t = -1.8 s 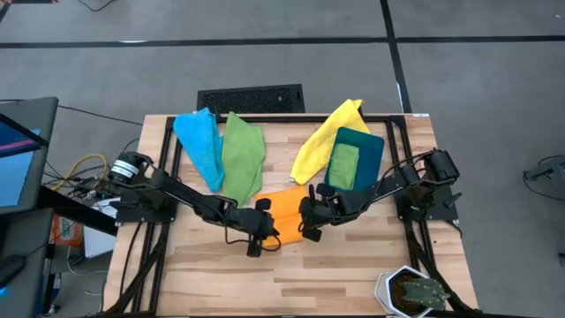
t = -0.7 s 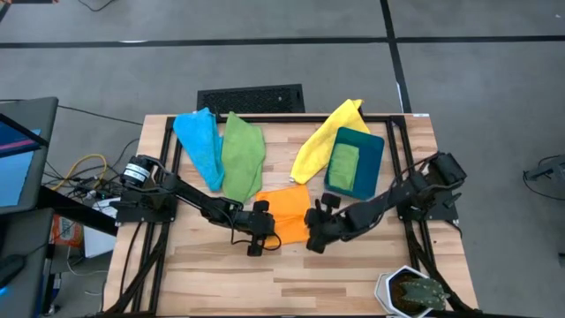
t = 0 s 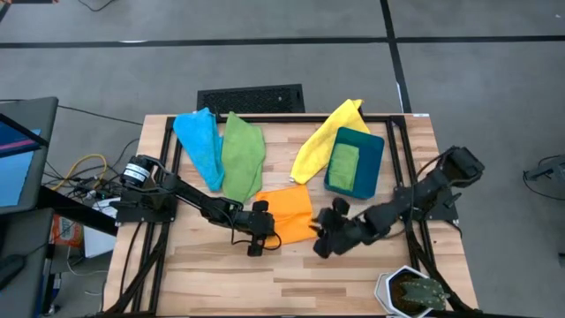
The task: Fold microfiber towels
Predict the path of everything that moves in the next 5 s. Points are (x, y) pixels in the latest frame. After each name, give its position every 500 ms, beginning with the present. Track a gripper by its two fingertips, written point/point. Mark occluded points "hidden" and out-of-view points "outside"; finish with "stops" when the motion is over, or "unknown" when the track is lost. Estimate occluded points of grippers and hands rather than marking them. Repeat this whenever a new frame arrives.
robot's left gripper: (273, 235)/(273, 235) (272, 236)/(272, 236) (280, 227)/(280, 227) (273, 223)/(273, 223) (273, 224)/(273, 224) (274, 218)/(274, 218) (266, 226)/(266, 226) (267, 227)/(267, 227) (268, 230)/(268, 230) (268, 239)/(268, 239) (264, 242)/(264, 242)
robot's right gripper: (309, 225)/(312, 219) (313, 237)/(316, 232) (314, 237)/(317, 232) (315, 238)/(317, 233) (310, 220)/(313, 216) (311, 221)/(314, 217) (311, 221)/(314, 217) (298, 230)/(300, 225) (300, 238)/(303, 233) (299, 239)/(302, 234) (301, 243)/(303, 238)

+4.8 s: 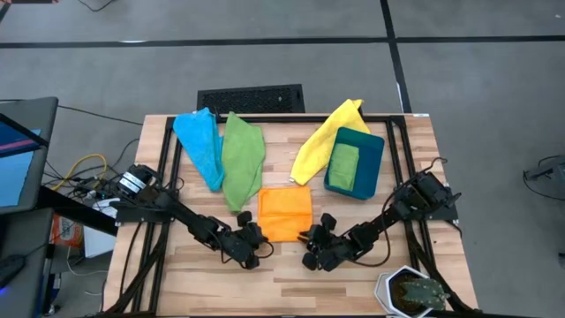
orange microfiber towel: (285, 214) (283, 225) (282, 226) (283, 226) (283, 226) (281, 231) stops
robot's left gripper: (266, 240)/(266, 240) (262, 251)/(262, 251) (267, 240)/(267, 240) (263, 224)/(263, 224) (264, 231)/(264, 231) (262, 236)/(262, 236) (260, 231)/(260, 232) (244, 206)/(252, 212) (249, 205)/(258, 211) (250, 205)/(258, 210) (255, 206)/(256, 207)
robot's right gripper: (300, 240)/(302, 235) (301, 231)/(303, 226) (300, 236)/(303, 231) (301, 238)/(303, 233) (300, 237)/(302, 232) (308, 232)/(310, 227) (305, 216)/(312, 210) (304, 208)/(314, 202) (301, 209)/(311, 203) (302, 211)/(311, 206) (305, 209)/(308, 207)

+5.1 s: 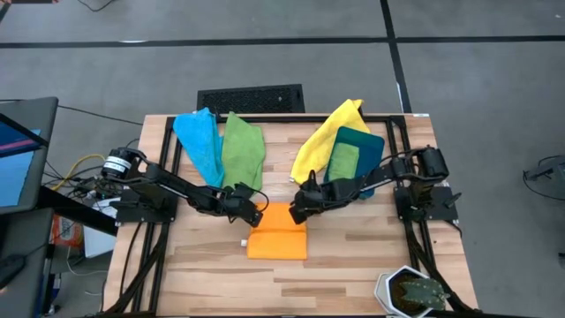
orange microfiber towel: (277, 231) (278, 231) (277, 237) (275, 244) (274, 252) (273, 258) stops
robot's left gripper: (255, 206)/(256, 207) (257, 207)/(257, 207) (258, 210)/(258, 210) (257, 226)/(257, 226) (252, 245)/(252, 245) (248, 250)/(248, 250) (247, 258)/(247, 258) (248, 263)/(248, 263) (245, 269)/(246, 276) (258, 252)/(260, 258) (261, 258)/(261, 258)
robot's right gripper: (304, 209)/(307, 208) (305, 207)/(305, 206) (305, 214)/(305, 214) (300, 236)/(300, 235) (304, 252)/(304, 252) (303, 263)/(303, 263) (302, 267)/(302, 266) (302, 269)/(303, 267) (307, 279)/(306, 268) (299, 271)/(299, 259) (294, 269)/(294, 267)

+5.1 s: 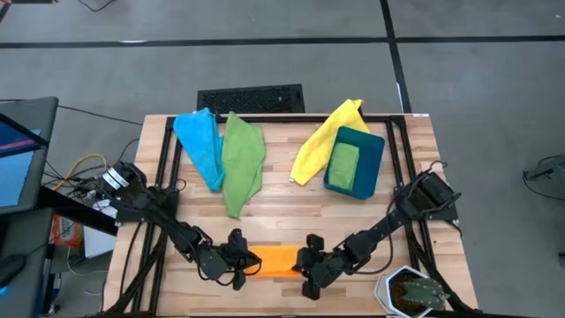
orange microfiber towel: (273, 261) (274, 263) (276, 265) (275, 265) (274, 264) (274, 264) (275, 264) (277, 261) (280, 261) (283, 253) (286, 245)
robot's left gripper: (262, 261)/(262, 261) (256, 270)/(256, 270) (250, 269)/(250, 269) (251, 268)/(251, 268) (265, 248)/(265, 248) (265, 257)/(265, 257) (265, 258)/(265, 258) (267, 259)/(267, 259) (264, 267)/(264, 267) (261, 268)/(261, 268) (270, 251)/(270, 251)
robot's right gripper: (293, 270)/(293, 269) (296, 278)/(296, 276) (300, 280)/(300, 277) (291, 262)/(292, 259) (291, 264)/(291, 263) (291, 266)/(291, 265) (295, 252)/(295, 251) (291, 250)/(291, 249) (286, 271)/(287, 270) (292, 270)/(292, 269) (287, 253)/(288, 251)

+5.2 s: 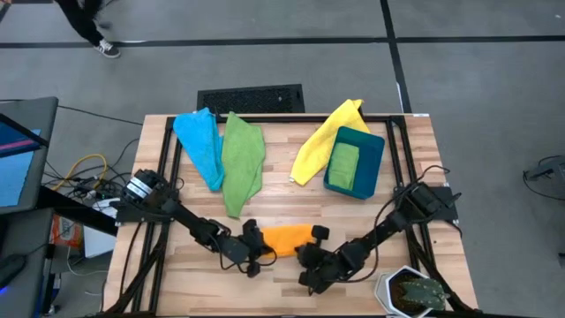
orange microfiber towel: (288, 241) (282, 242) (281, 242) (281, 242) (283, 243) (291, 226) (320, 172) (340, 141) (347, 136) (354, 132) (351, 134)
robot's left gripper: (270, 248)/(270, 248) (268, 240)/(268, 240) (261, 247)/(260, 252) (262, 248)/(262, 253) (265, 243)/(265, 248) (263, 235)/(262, 239) (250, 208)/(250, 213) (246, 203)/(246, 208) (245, 200)/(245, 205) stops
robot's right gripper: (296, 249)/(296, 248) (311, 242)/(315, 238) (303, 243)/(313, 239) (303, 240)/(313, 237) (309, 241)/(312, 240) (310, 224)/(311, 224) (338, 155)/(338, 155) (363, 113)/(363, 113) (364, 105)/(364, 105) (362, 110)/(362, 109) (359, 116)/(359, 115)

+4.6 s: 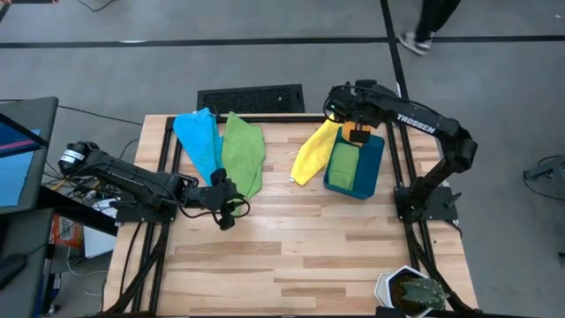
orange microfiber towel: (355, 131) (351, 135) (347, 139) (343, 150) (342, 158) stops
robot's left gripper: (245, 197)/(246, 202) (244, 197)/(246, 202) (244, 197)/(245, 202) (244, 198)/(245, 202) (244, 199)/(245, 204) (244, 200)/(245, 205) (244, 205)/(245, 210) (251, 188)/(252, 192) (241, 165)/(242, 171) (238, 162)/(239, 170) (235, 164)/(237, 172)
robot's right gripper: (362, 111)/(362, 111) (358, 113)/(358, 113) (352, 119)/(352, 119) (341, 142)/(341, 142) (347, 161)/(347, 160) (345, 175)/(345, 172) (345, 189)/(345, 176) (346, 161)/(355, 152) (318, 176)/(325, 169) (298, 193)/(302, 182) (302, 189)/(304, 184)

